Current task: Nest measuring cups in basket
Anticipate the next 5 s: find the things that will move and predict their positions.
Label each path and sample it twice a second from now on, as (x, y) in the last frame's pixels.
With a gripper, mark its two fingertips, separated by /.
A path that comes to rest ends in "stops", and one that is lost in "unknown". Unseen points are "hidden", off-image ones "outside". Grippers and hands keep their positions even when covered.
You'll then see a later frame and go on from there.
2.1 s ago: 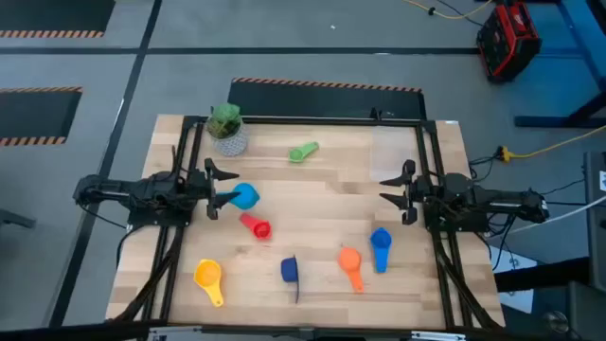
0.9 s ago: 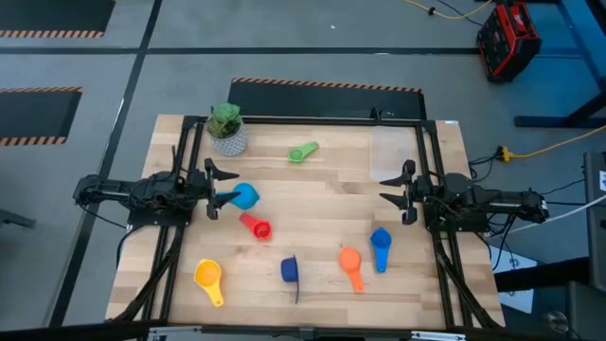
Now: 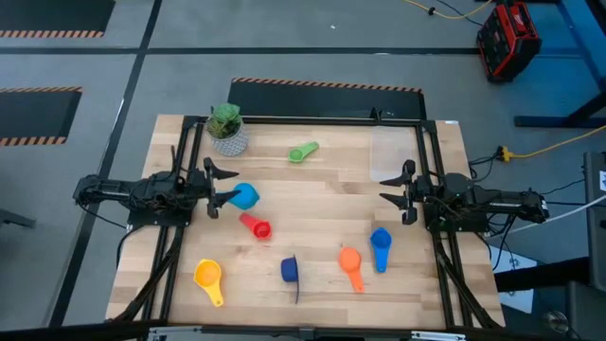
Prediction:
robot's left gripper: (240, 175)/(242, 191) (239, 173)/(242, 188) (229, 159)/(231, 174) (232, 151)/(238, 166) (233, 157)/(240, 172) (226, 173)/(232, 188) (219, 179)/(222, 194) (217, 183)/(219, 198) (214, 184)/(217, 199) (223, 184)/(225, 198) (223, 187)/(225, 201)

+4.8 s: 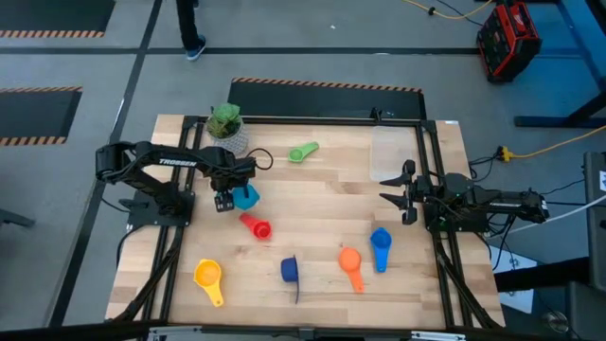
teal measuring cup: (241, 196) (241, 196) (241, 196) (241, 196) (248, 193) (267, 187) (300, 176) (318, 170) (320, 174) stops
robot's left gripper: (223, 186)/(225, 200) (220, 190)/(222, 204) (219, 192)/(220, 205) (219, 194)/(220, 202) (220, 194)/(221, 202) (243, 191)/(244, 198) (287, 189)/(289, 195) (311, 190)/(311, 195) (312, 196)/(312, 201) (314, 195)/(313, 200) (317, 192)/(316, 198)
robot's right gripper: (380, 194)/(380, 183) (380, 194)/(380, 183) (380, 194)/(380, 183) (380, 194)/(380, 183) (380, 194)/(380, 183) (380, 194)/(380, 183) (381, 193)/(381, 182) (393, 183)/(396, 170) (395, 176)/(399, 163) (377, 168)/(381, 155) (352, 165)/(356, 152)

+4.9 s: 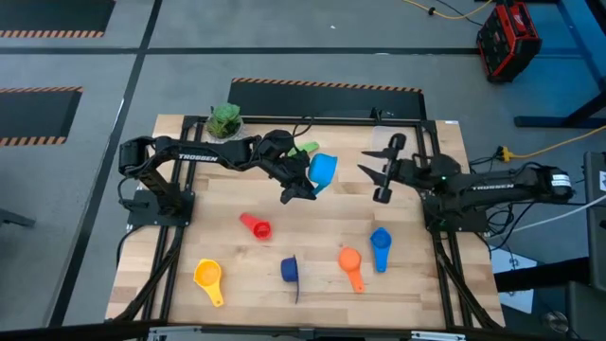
teal measuring cup: (322, 171) (322, 176) (322, 180) (323, 181) (323, 180) (321, 178) (321, 175) (321, 175) (321, 175) (339, 162) (348, 160)
robot's left gripper: (317, 192)/(316, 198) (317, 195)/(316, 201) (318, 202)/(316, 208) (318, 201)/(317, 207) (319, 199)/(318, 206) (317, 198)/(317, 204) (318, 194)/(318, 200) (318, 193)/(319, 201) (317, 189)/(318, 202) (314, 181)/(318, 194) (313, 178)/(317, 192)
robot's right gripper: (357, 165)/(360, 152) (338, 162)/(342, 150) (329, 171)/(330, 158) (328, 167)/(328, 165) (328, 166)/(328, 166) (324, 165)/(324, 164) (324, 161)/(324, 161) (324, 161)/(324, 160) (325, 160)/(326, 159) (344, 145)/(344, 144) (356, 143)/(356, 142)

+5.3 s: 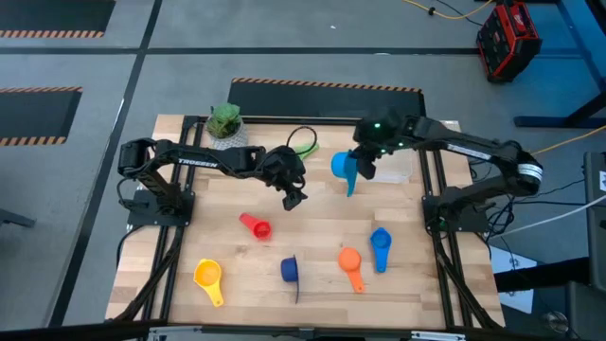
teal measuring cup: (345, 169) (334, 190) (333, 195) stops
robot's left gripper: (302, 183)/(307, 197) (288, 182)/(293, 197) (288, 182)/(293, 197) (288, 182)/(293, 197) (288, 182)/(293, 197) (288, 182)/(293, 197) (290, 185)/(293, 201) (286, 203)/(291, 217) (241, 222)/(252, 236) (214, 247)/(227, 261) (197, 261)/(212, 272)
robot's right gripper: (350, 157)/(351, 157) (339, 179)/(340, 179) (339, 188)/(339, 187) (338, 189)/(340, 186) (338, 189)/(340, 185) (341, 180)/(342, 177) (354, 176)/(354, 172) (359, 188)/(359, 184) (359, 195)/(359, 191) stops

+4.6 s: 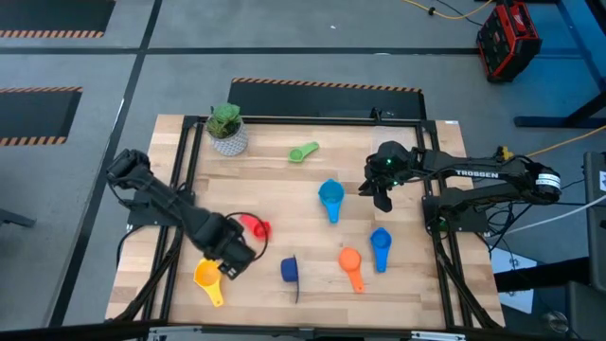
yellow measuring cup: (209, 280) (209, 280) (209, 280) (209, 280) (209, 280) (212, 281) (219, 282) (248, 266) (288, 224) (321, 198) (333, 194)
robot's left gripper: (210, 251)/(223, 265) (197, 263)/(212, 275) (190, 258)/(204, 269) (195, 261)/(208, 271) (200, 262)/(207, 268) (202, 264)/(205, 266) (206, 267)/(207, 268) (238, 261)/(239, 262) (283, 206)/(284, 207) (322, 178)/(323, 180) (331, 177)/(332, 179)
robot's right gripper: (359, 195)/(359, 191) (359, 195)/(359, 191) (359, 195)/(359, 190) (359, 195)/(359, 190) (358, 194)/(358, 190) (358, 194)/(358, 190) (358, 194)/(358, 190) (360, 191)/(360, 186) (366, 186)/(365, 181) stops

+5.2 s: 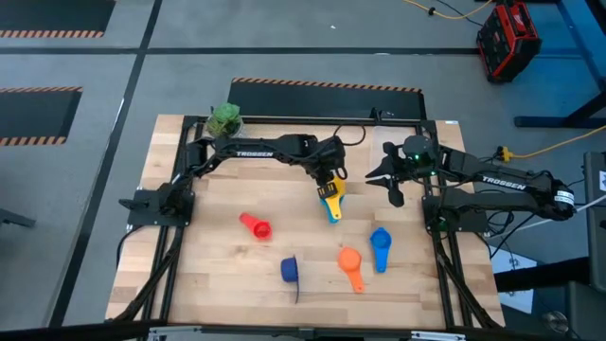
robot's left gripper: (331, 178)/(331, 179) (330, 178)/(331, 180) (326, 179)/(326, 182) (326, 179)/(327, 182) (327, 176)/(328, 179) (310, 185)/(311, 188) (308, 198)/(309, 201) (310, 203)/(311, 206) (319, 207)/(321, 210) stops
robot's right gripper: (366, 183)/(366, 178) (366, 183)/(366, 178) (366, 183)/(366, 178) (366, 183)/(366, 178) (366, 183)/(366, 178) (366, 196)/(365, 192) (362, 210)/(360, 205) (355, 213)/(354, 209) (344, 212)/(343, 208) (338, 210)/(337, 206) (340, 209)/(340, 205)

